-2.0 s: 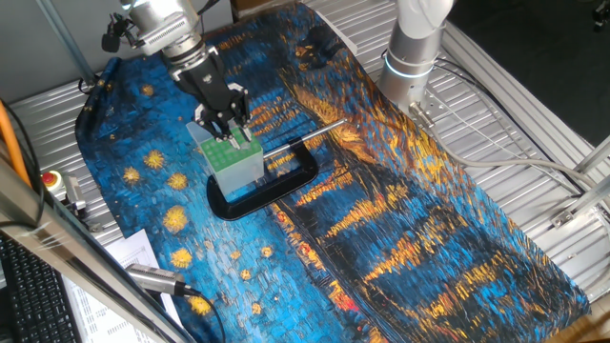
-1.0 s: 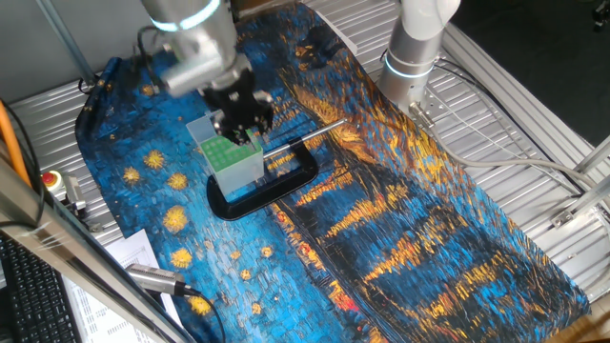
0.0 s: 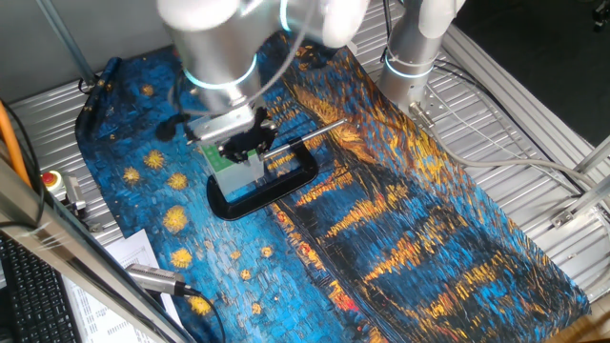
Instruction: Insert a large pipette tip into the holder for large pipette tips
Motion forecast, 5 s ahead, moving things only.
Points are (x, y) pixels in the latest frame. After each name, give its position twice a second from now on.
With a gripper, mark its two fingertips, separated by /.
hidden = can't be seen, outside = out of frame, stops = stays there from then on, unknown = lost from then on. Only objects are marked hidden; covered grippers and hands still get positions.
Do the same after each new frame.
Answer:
gripper: (259, 157)/(251, 160) (262, 158)/(254, 162) (264, 156)/(262, 157) (262, 156)/(262, 156) (261, 146)/(261, 146) (251, 151)/(251, 151) (254, 149)/(249, 154) (261, 145)/(255, 152) (263, 144)/(257, 151) (267, 139)/(261, 146) (263, 143)/(263, 143)

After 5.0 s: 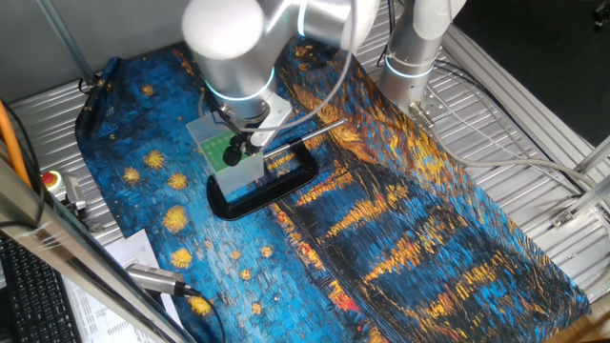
gripper: (263, 143)/(263, 143) (261, 142)/(257, 147) (258, 144)/(257, 145) (256, 145)/(256, 145) (248, 139)/(248, 139) (244, 140)/(244, 140) (246, 138)/(246, 138) (245, 140)/(245, 140) (242, 142)/(242, 142) (238, 146)/(238, 146) (235, 146)/(235, 146)

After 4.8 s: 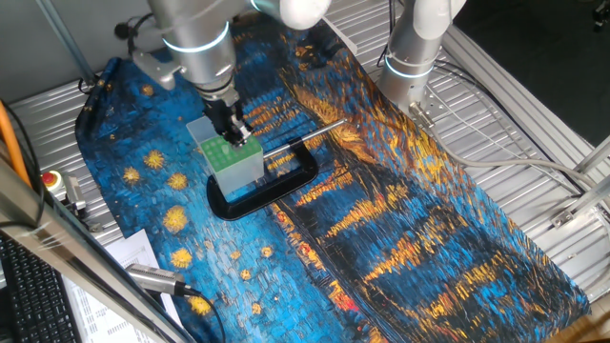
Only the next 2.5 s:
gripper: (237, 147)/(237, 147) (225, 135)/(225, 135) (201, 119)/(201, 119) stops

